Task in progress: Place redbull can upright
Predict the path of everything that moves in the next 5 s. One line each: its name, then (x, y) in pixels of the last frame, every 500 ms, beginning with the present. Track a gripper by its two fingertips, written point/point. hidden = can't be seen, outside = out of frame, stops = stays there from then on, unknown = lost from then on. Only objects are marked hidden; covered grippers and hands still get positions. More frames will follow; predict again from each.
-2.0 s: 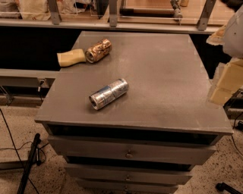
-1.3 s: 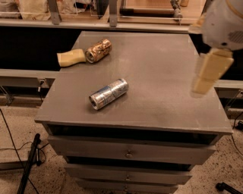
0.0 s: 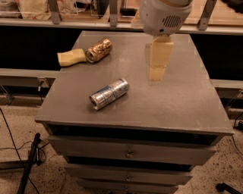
silver and blue Red Bull can: (109, 94) (109, 94) (109, 94) (109, 94) (109, 94) (109, 94) (109, 94) (109, 94) (109, 94) (109, 93) (109, 87)
robot gripper with yellow fingers: (153, 84)/(131, 27) (153, 101)/(113, 55) (148, 114)/(98, 77) (139, 116)/(89, 85) (129, 116)/(81, 88) (122, 116)/(80, 87) (115, 116)/(80, 85) (108, 114)/(85, 90) (101, 109)/(90, 93) (101, 108)/(89, 92) (100, 101)/(88, 84)

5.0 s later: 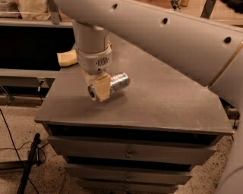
silver and blue Red Bull can: (109, 87) (106, 74) (105, 74) (108, 74) (116, 70) (124, 66) (127, 65) (130, 67) (129, 66) (126, 63) (126, 67)
robot gripper with yellow fingers: (100, 101)/(88, 84) (97, 87)/(86, 70) (96, 85)/(85, 68) (99, 85)/(89, 67) (106, 79)/(98, 61) (113, 73)/(107, 55) (116, 70)/(111, 51) (118, 71)/(114, 52) (117, 70)/(113, 50) (115, 65)/(113, 44) (116, 68)/(115, 48)

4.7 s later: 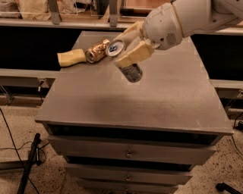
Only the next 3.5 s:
silver and blue Red Bull can: (125, 61) (126, 70) (128, 78) (129, 86) (129, 88) (129, 91) (130, 93) (130, 93)
robot gripper with yellow fingers: (115, 64)/(113, 42) (117, 70)/(117, 51) (120, 77)/(120, 59) (122, 83)/(124, 66) (122, 86)/(124, 68) (122, 89)/(125, 70) (123, 91)/(127, 73) (123, 92)/(128, 75)

